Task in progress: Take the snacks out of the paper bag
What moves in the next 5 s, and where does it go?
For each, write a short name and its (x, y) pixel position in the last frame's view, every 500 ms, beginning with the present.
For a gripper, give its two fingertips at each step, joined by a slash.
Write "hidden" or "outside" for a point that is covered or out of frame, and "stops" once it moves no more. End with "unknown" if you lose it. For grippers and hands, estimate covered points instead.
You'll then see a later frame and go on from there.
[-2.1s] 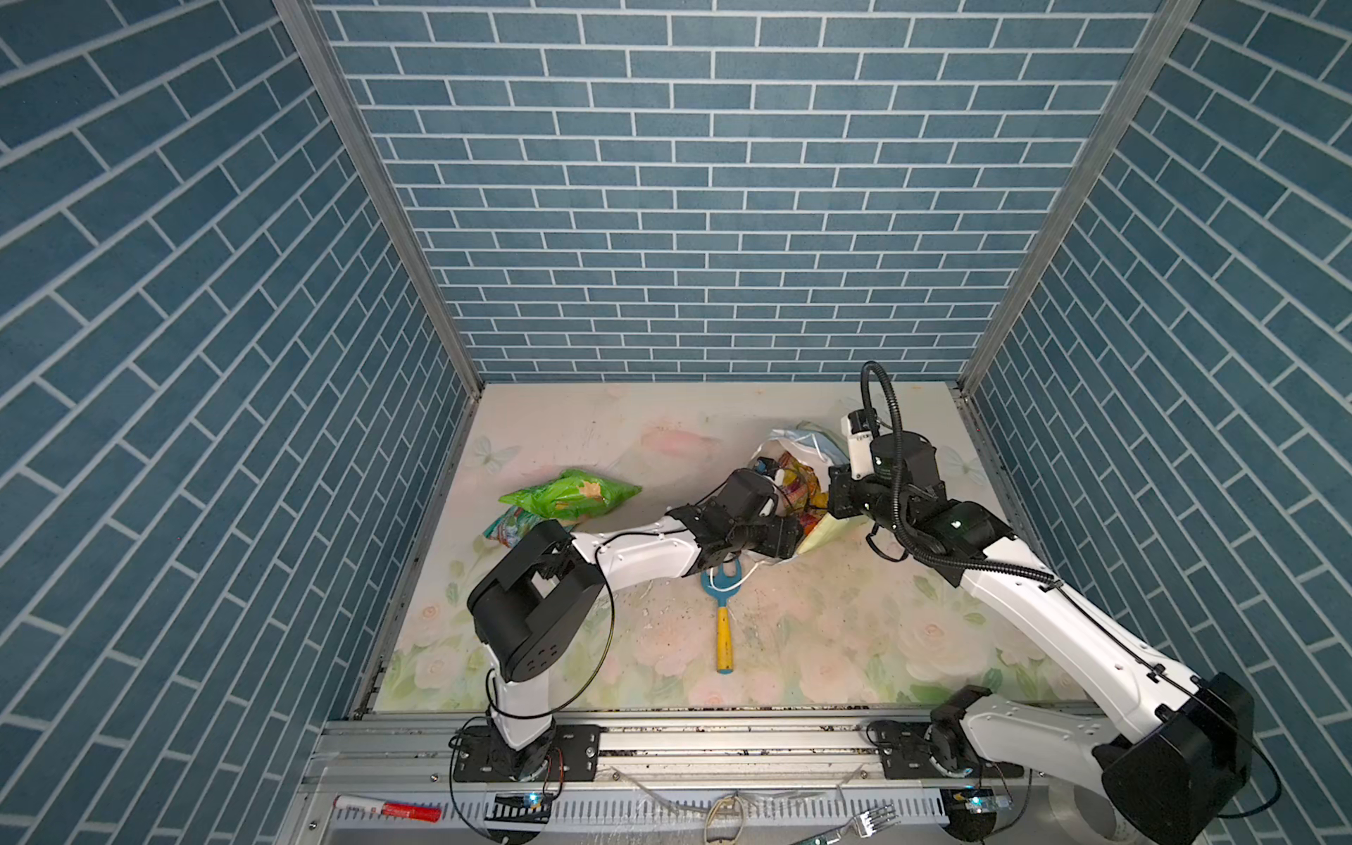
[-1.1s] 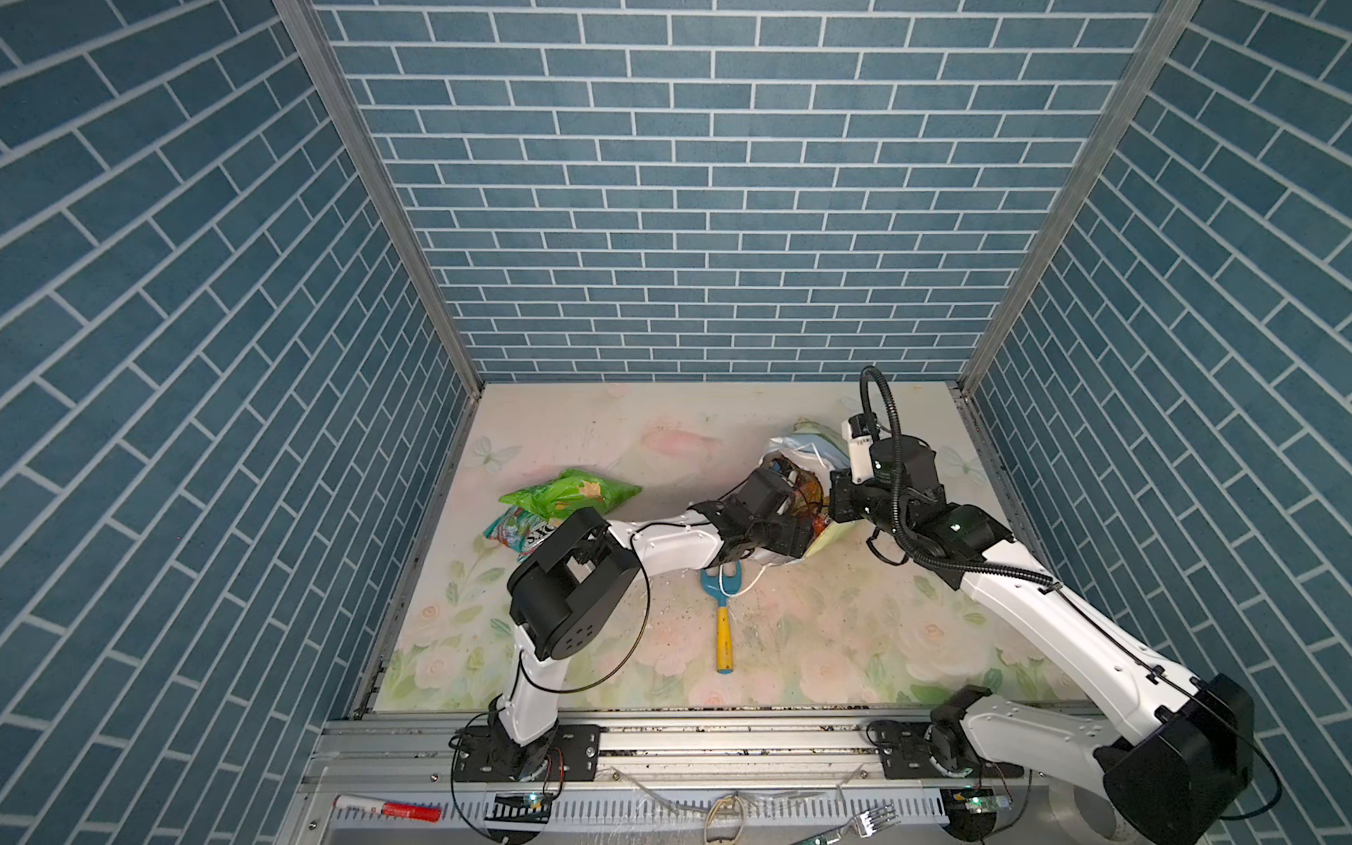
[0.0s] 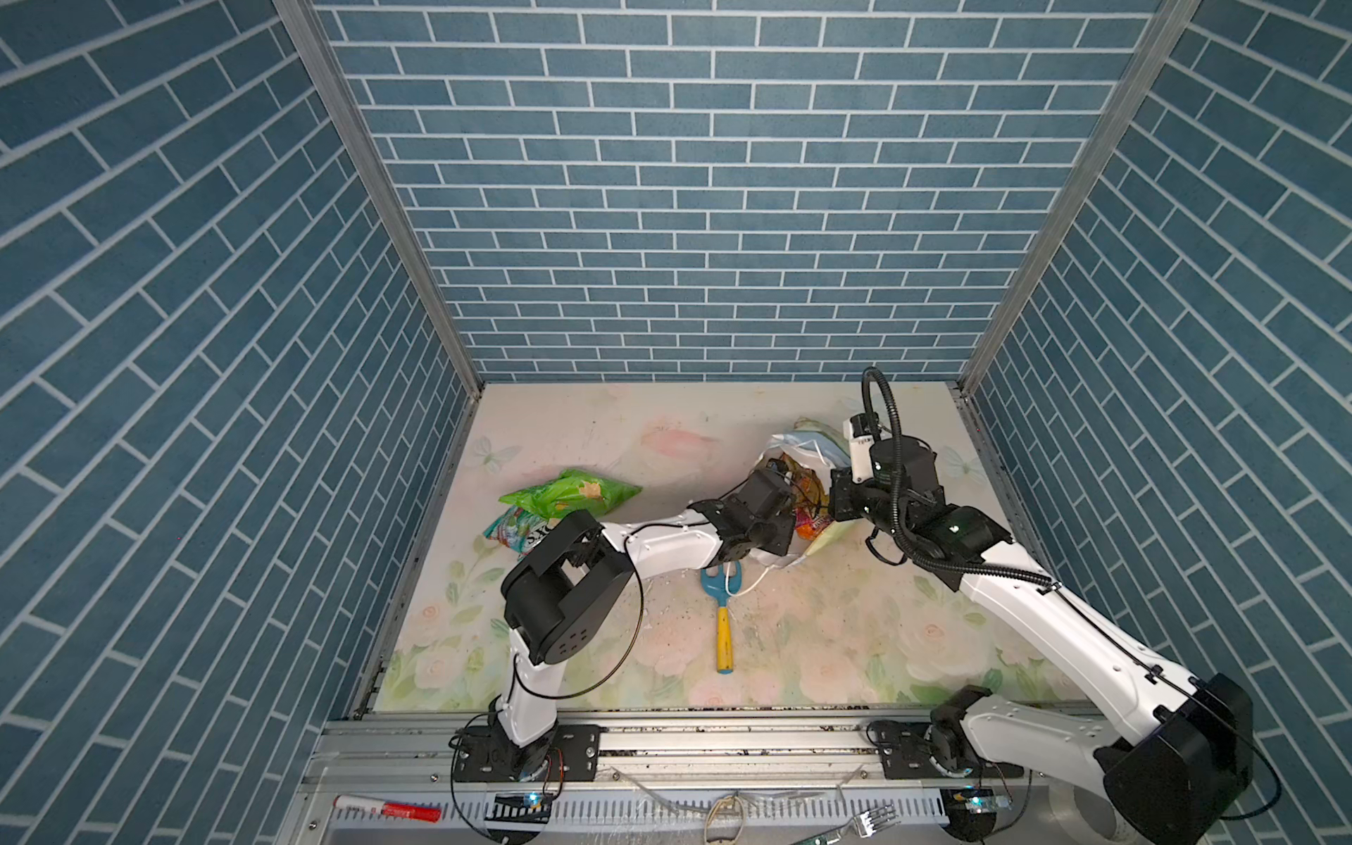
red and yellow candy packet: (803, 515) (798, 518) (794, 518) (791, 520) (787, 520) (780, 522) (768, 524) (756, 525) (734, 520) (708, 514) (648, 505)
left gripper: (794, 507)/(798, 513) (787, 507)/(791, 513) (783, 507)/(787, 513) (778, 507)/(782, 513) (774, 508)/(778, 514) (767, 510)/(771, 517) (754, 514)/(759, 521) (741, 517)/(745, 523) (722, 513)/(726, 519) (698, 508)/(702, 515) (638, 501)/(642, 507)

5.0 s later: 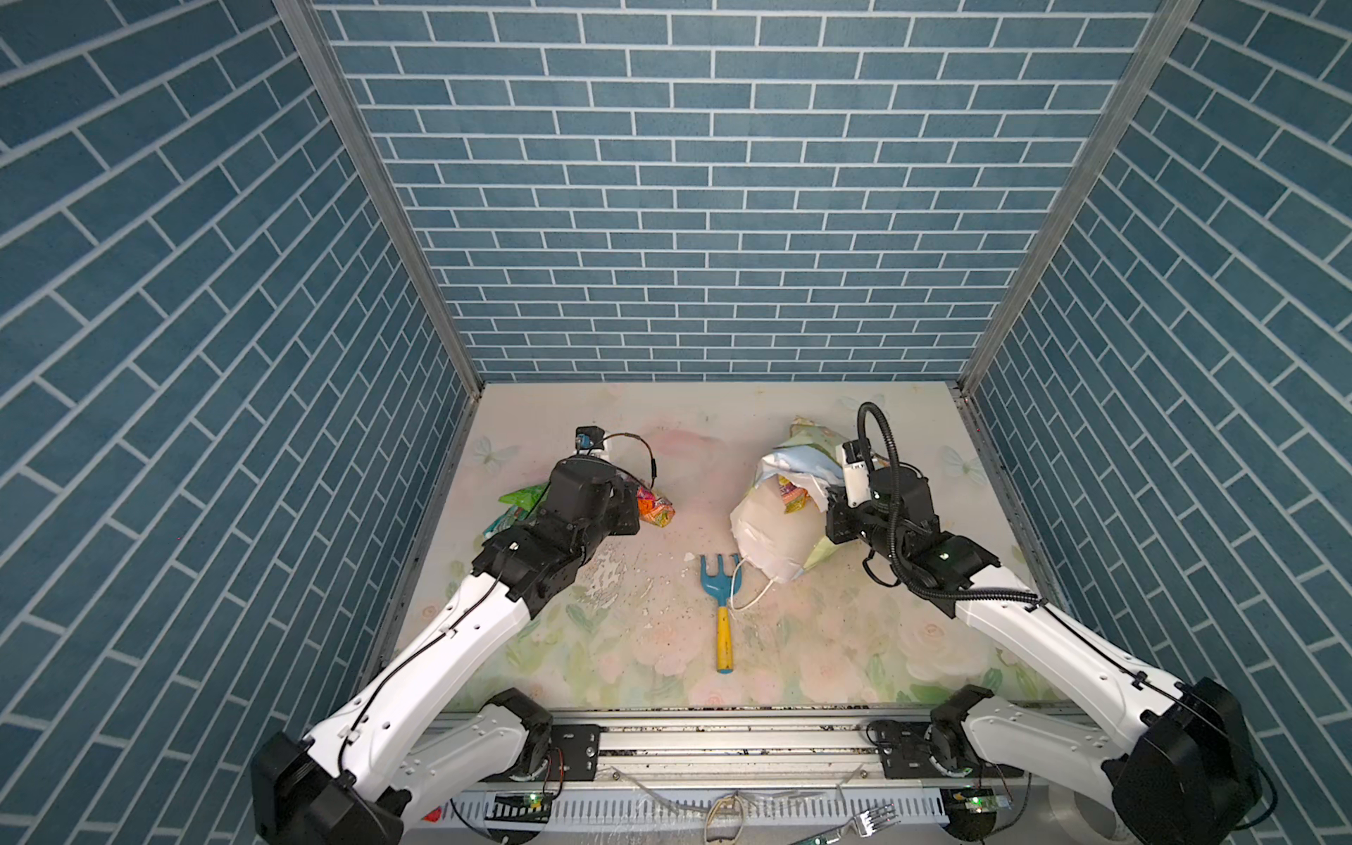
red and yellow candy packet: (644, 505) (620, 534) (622, 534) (634, 515) stops
left gripper: (634, 501)/(638, 507) (611, 529)/(617, 534) (610, 529)/(615, 535) (617, 509)/(623, 520) (617, 490)/(638, 503) (659, 490)/(665, 520) (686, 499)/(687, 532) (717, 507)/(714, 541) (762, 524)/(755, 560) (804, 530)/(792, 567) (808, 521)/(800, 560)

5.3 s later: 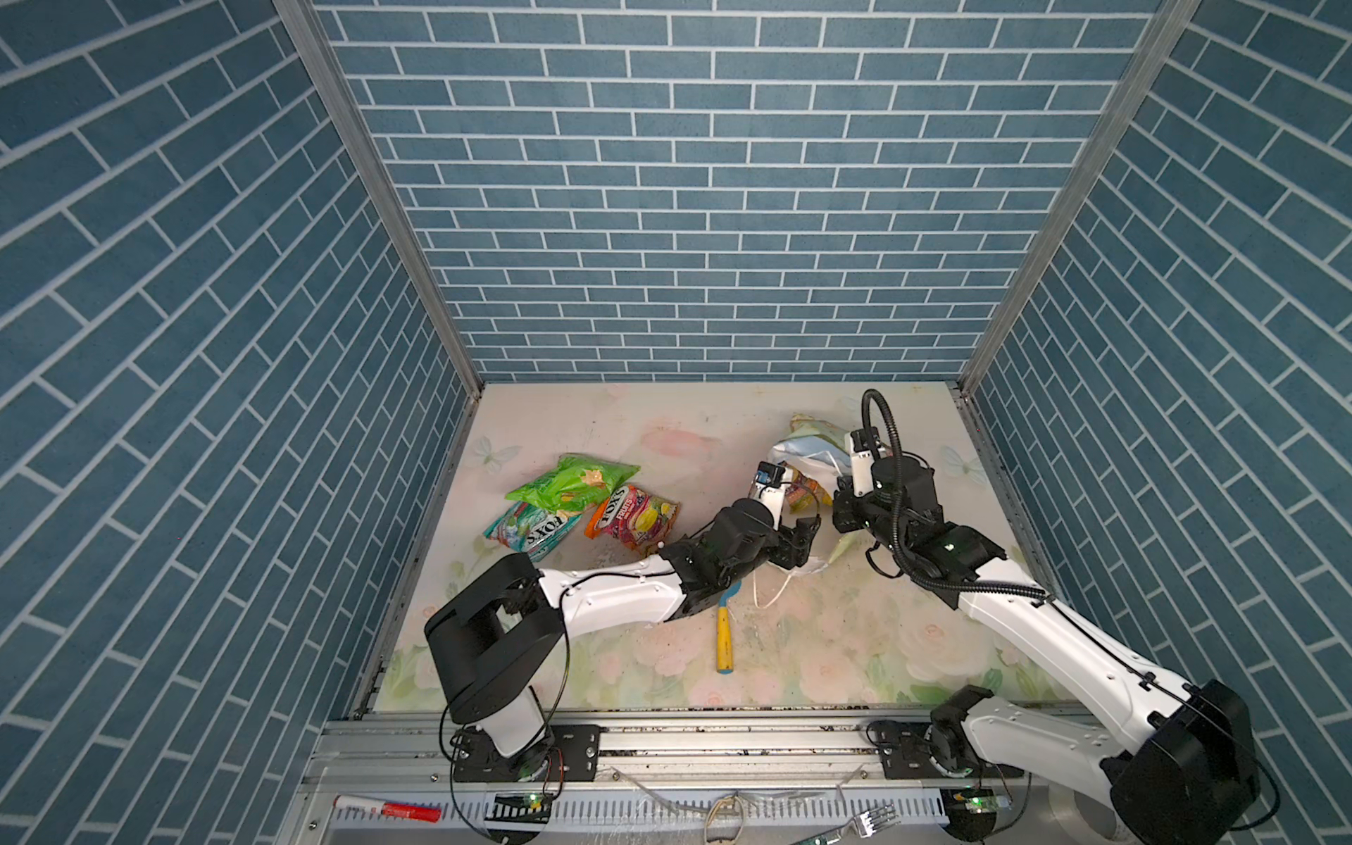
left gripper: (811, 515)/(805, 556) (802, 510)/(804, 544) (795, 503)/(805, 532) (803, 496)/(815, 526) (809, 494)/(822, 526) (809, 488)/(826, 518) (805, 484)/(823, 511) (801, 480)/(820, 505) (797, 472)/(817, 494) stops
right gripper: (837, 482)/(841, 486) (835, 476)/(840, 480) (834, 470)/(838, 474) (832, 463)/(837, 467) (832, 458)/(837, 463) stops

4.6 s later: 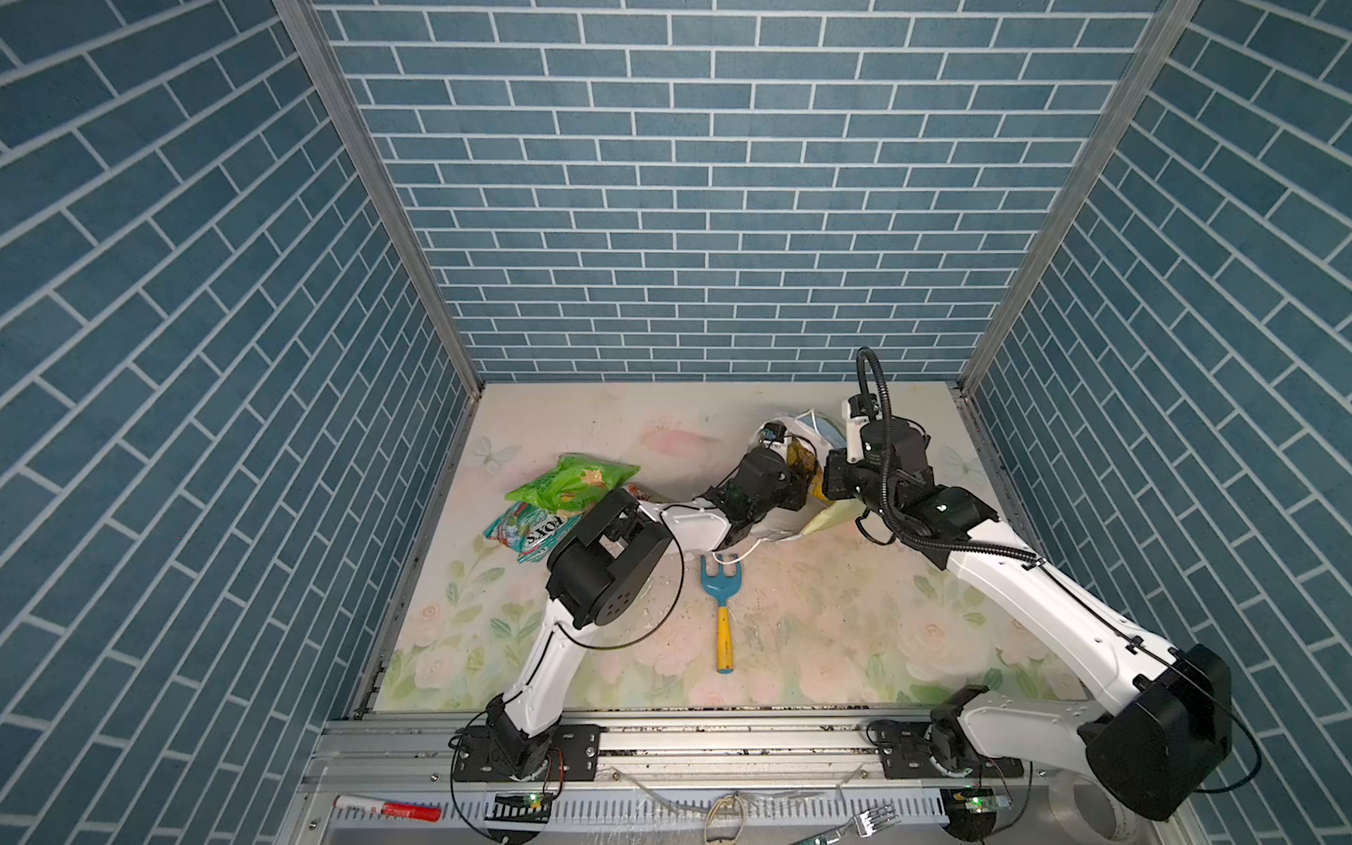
orange snack packet: (801, 469) (797, 465) (793, 465) (785, 465) (784, 465) (783, 464) (780, 463) (777, 463) (771, 461) (767, 461) (747, 464)
left gripper: (796, 465)/(818, 486) (803, 470)/(816, 484) (796, 471)/(804, 479) (784, 473)/(790, 479) (782, 473)/(788, 480) (782, 468)/(788, 475) (778, 462)/(783, 468) (775, 456)/(780, 463) (769, 454)/(773, 461) (767, 452)/(771, 458) (749, 456)/(753, 462)

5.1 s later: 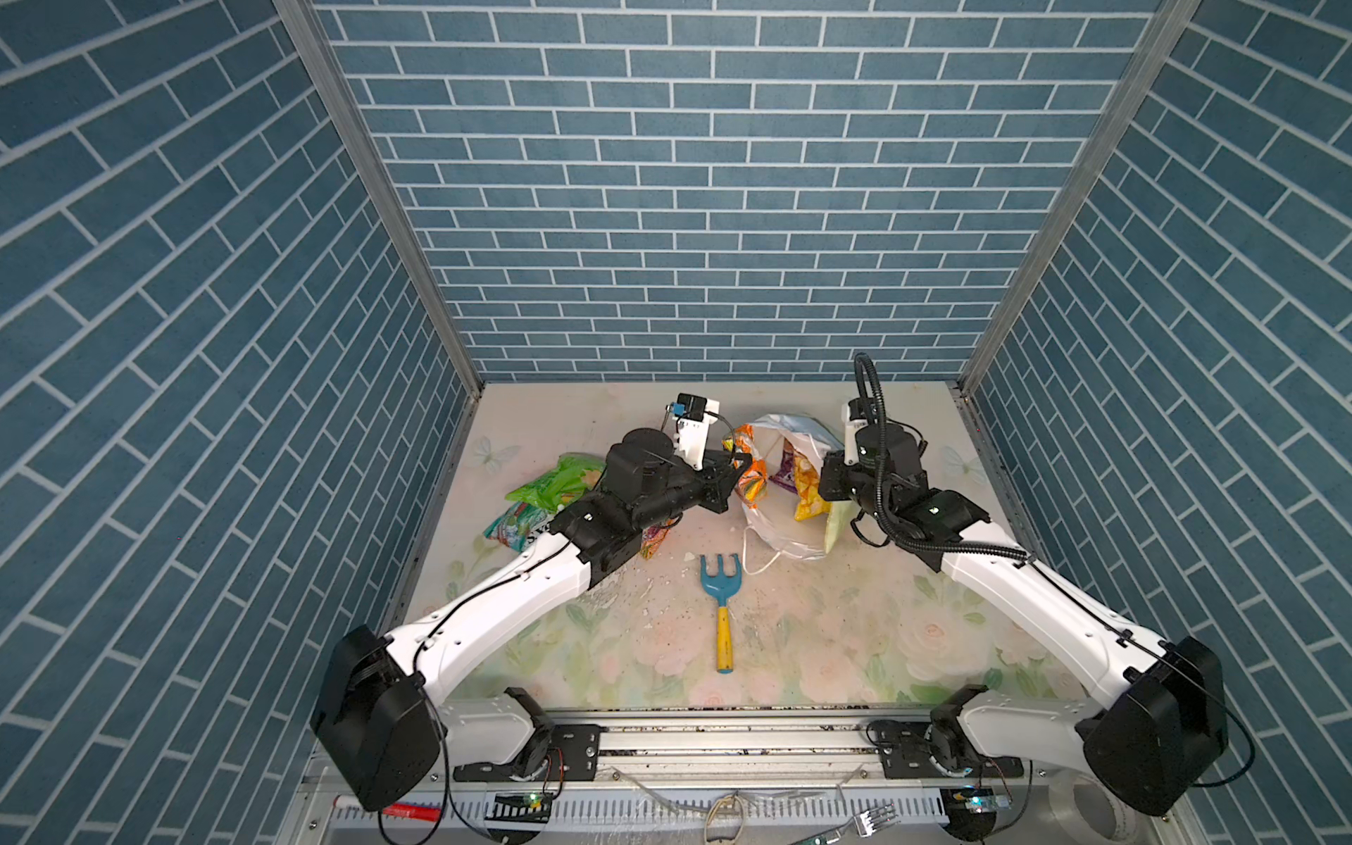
orange snack packet: (744, 465) (680, 458) (646, 503) (611, 515) (623, 526) (625, 530) (618, 536) (614, 540) (612, 542) (610, 540) (603, 530)
green snack bag: (572, 484) (572, 484) (572, 484) (560, 477) (549, 473) (551, 467) (556, 458) stops
left gripper: (746, 456)/(750, 463) (687, 461)/(693, 467) (649, 501)/(655, 507) (606, 520)/(613, 524) (625, 526)/(632, 530) (625, 526)/(636, 534) (633, 509)/(649, 522) (642, 499)/(657, 518) (653, 492)/(660, 519) (670, 495)/(668, 529) (706, 504)/(699, 540)
right gripper: (824, 454)/(828, 458) (824, 458)/(828, 463) (824, 452)/(828, 456) (824, 463)/(828, 467) (828, 469)/(832, 473) (830, 473)/(834, 477) (830, 473)/(834, 477) (830, 474)/(834, 478) (830, 475)/(834, 479) (835, 476)/(839, 480) (842, 478)/(846, 483)

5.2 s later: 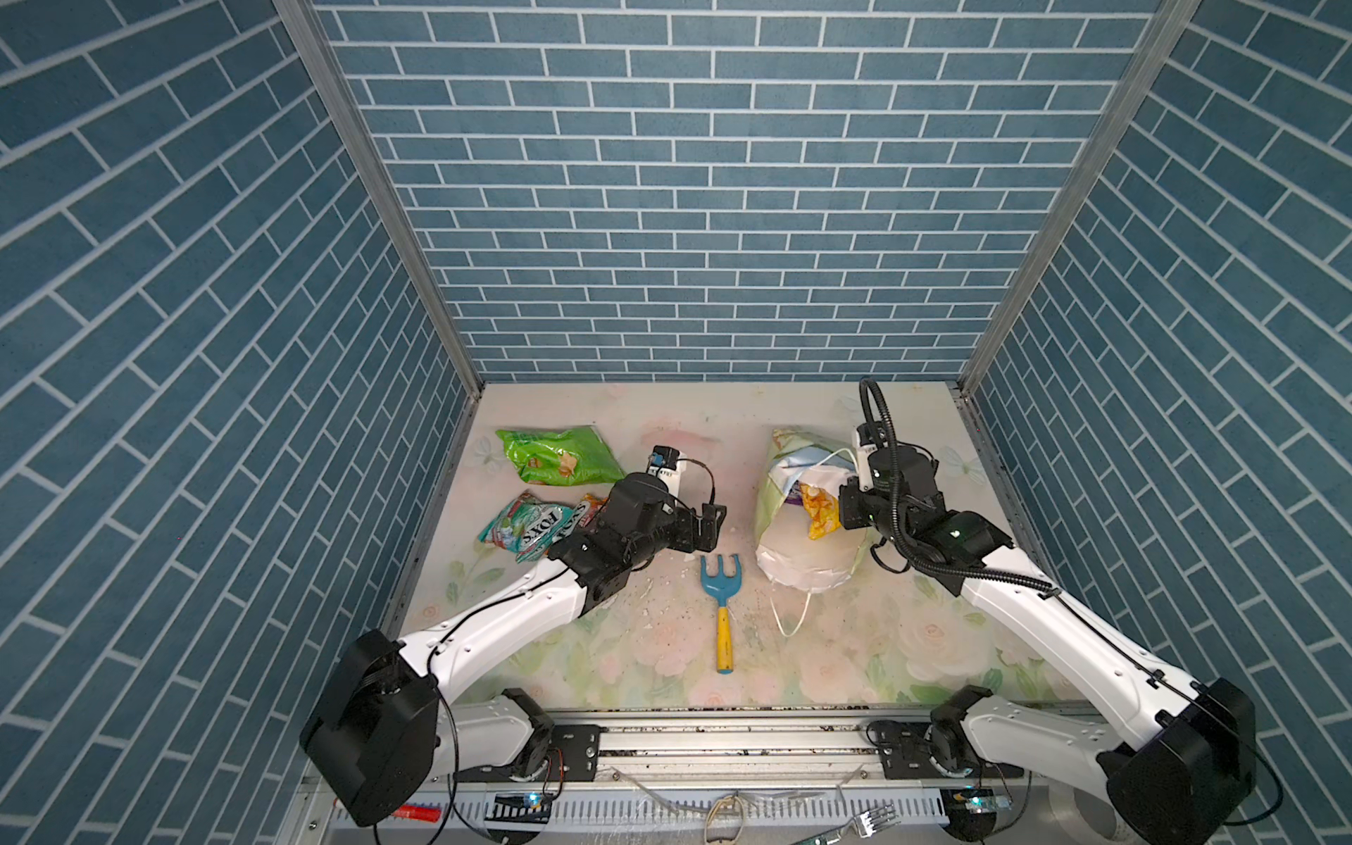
left gripper: (720, 507)/(712, 545) (729, 505)/(718, 545) (761, 512)/(744, 553) (786, 513)/(768, 551) (801, 506)/(786, 539) (807, 497)/(796, 531) (808, 491)/(805, 526) (809, 485)/(814, 521) (809, 481)/(820, 516) stops

